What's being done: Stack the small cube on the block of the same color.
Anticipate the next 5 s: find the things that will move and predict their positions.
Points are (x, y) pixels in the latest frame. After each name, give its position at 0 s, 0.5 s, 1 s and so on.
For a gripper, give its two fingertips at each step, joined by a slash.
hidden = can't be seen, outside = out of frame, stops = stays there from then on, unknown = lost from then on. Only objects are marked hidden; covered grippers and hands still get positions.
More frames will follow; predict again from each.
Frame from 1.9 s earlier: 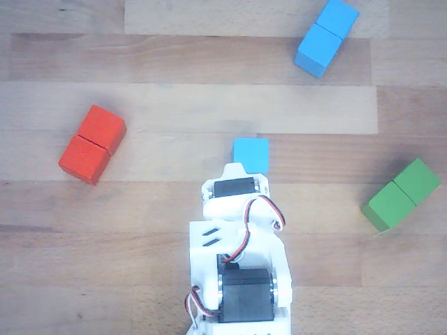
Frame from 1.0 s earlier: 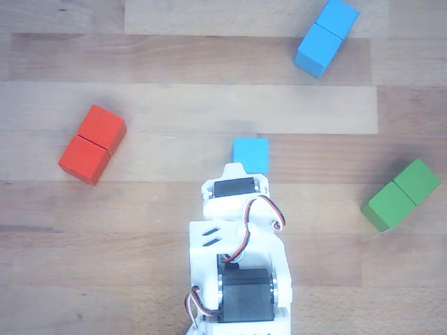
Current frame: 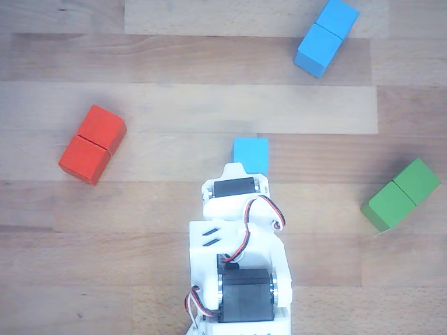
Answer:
white robot gripper: (234, 166)/(235, 174) (233, 163)/(234, 172) (231, 98)/(233, 108) (236, 99)/(237, 117) (242, 116)/(242, 144) (247, 133)/(247, 172) (250, 133)/(249, 178) (251, 133)/(250, 175) (251, 137)/(250, 173) (254, 102)/(253, 136) (292, 44)/(288, 78)

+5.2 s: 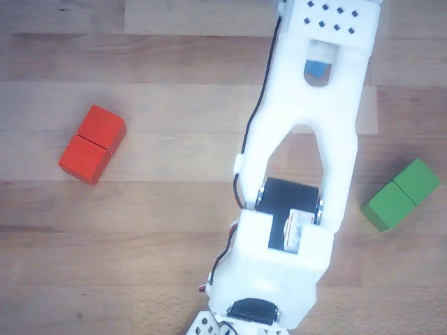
white robot gripper: (316, 21)/(309, 56) (328, 16)/(321, 50) (332, 17)/(325, 51) (332, 17)/(325, 52) (335, 5)/(325, 53) (352, 7)/(340, 56) (404, 19)/(381, 63) (333, 44)/(322, 74) (246, 106)/(246, 119) (238, 157)/(239, 165) (238, 171)/(239, 179)

